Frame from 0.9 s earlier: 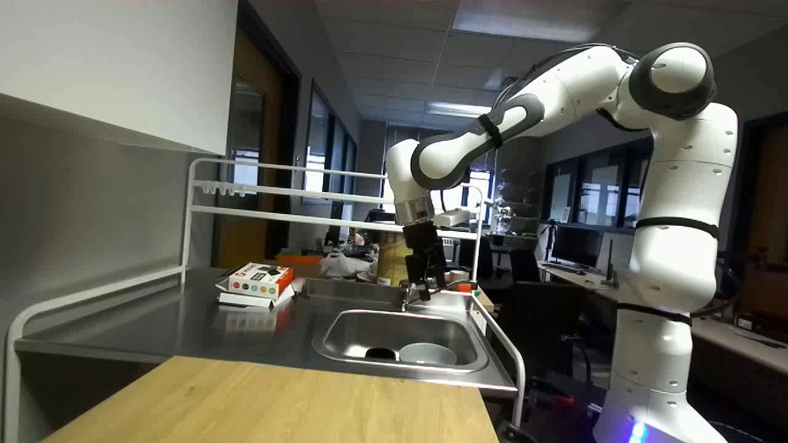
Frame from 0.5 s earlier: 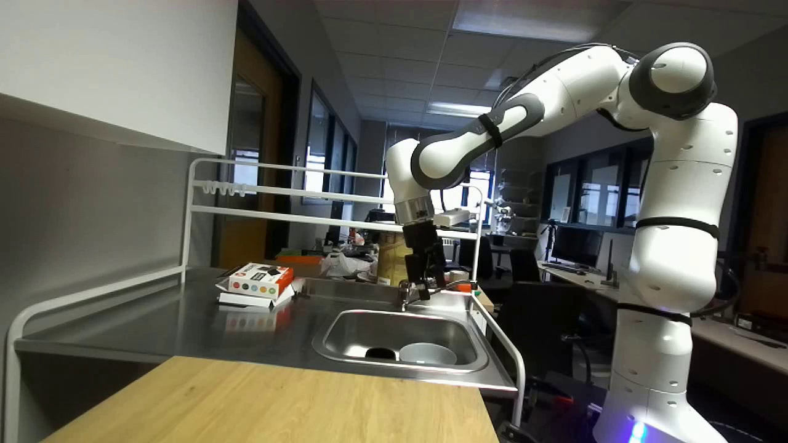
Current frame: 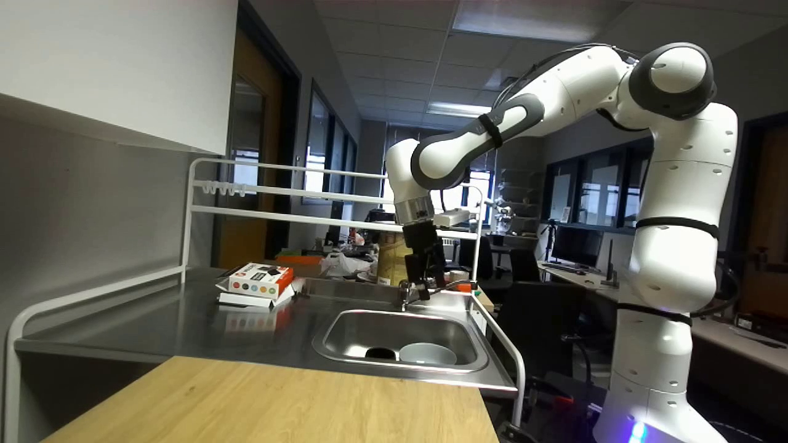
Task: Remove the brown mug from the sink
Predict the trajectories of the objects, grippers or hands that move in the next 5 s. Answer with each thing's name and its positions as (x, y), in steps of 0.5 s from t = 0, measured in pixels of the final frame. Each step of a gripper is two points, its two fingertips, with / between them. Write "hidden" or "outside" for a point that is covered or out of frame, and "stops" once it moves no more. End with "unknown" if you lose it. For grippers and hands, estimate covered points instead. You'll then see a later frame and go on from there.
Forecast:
gripper: (441, 286)/(426, 298) (425, 292)/(407, 302) (402, 296)/(377, 299) (382, 300)/(353, 295) (383, 316)/(356, 310) (377, 329)/(350, 323) (377, 341)/(352, 335) (384, 354)/(361, 347) (390, 368)/(370, 363) (378, 361)/(371, 359) (367, 353)/(365, 352)

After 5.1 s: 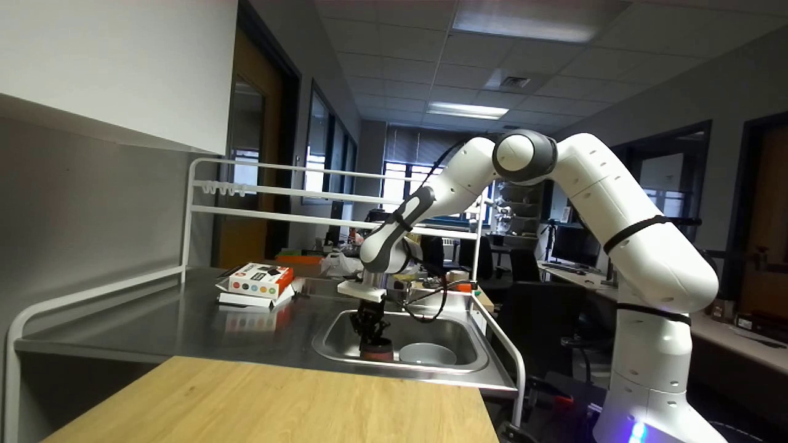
brown mug: (376, 357) (372, 319) (370, 264) (366, 224) (363, 237) (364, 248) (367, 262) (371, 271) (373, 277) stops
gripper: (366, 349)/(364, 348) (364, 306)/(362, 305) (362, 250)/(360, 249) (358, 209)/(356, 208) (355, 224)/(353, 223) (353, 240)/(351, 239) (359, 253)/(357, 252) (363, 266)/(361, 266) stops

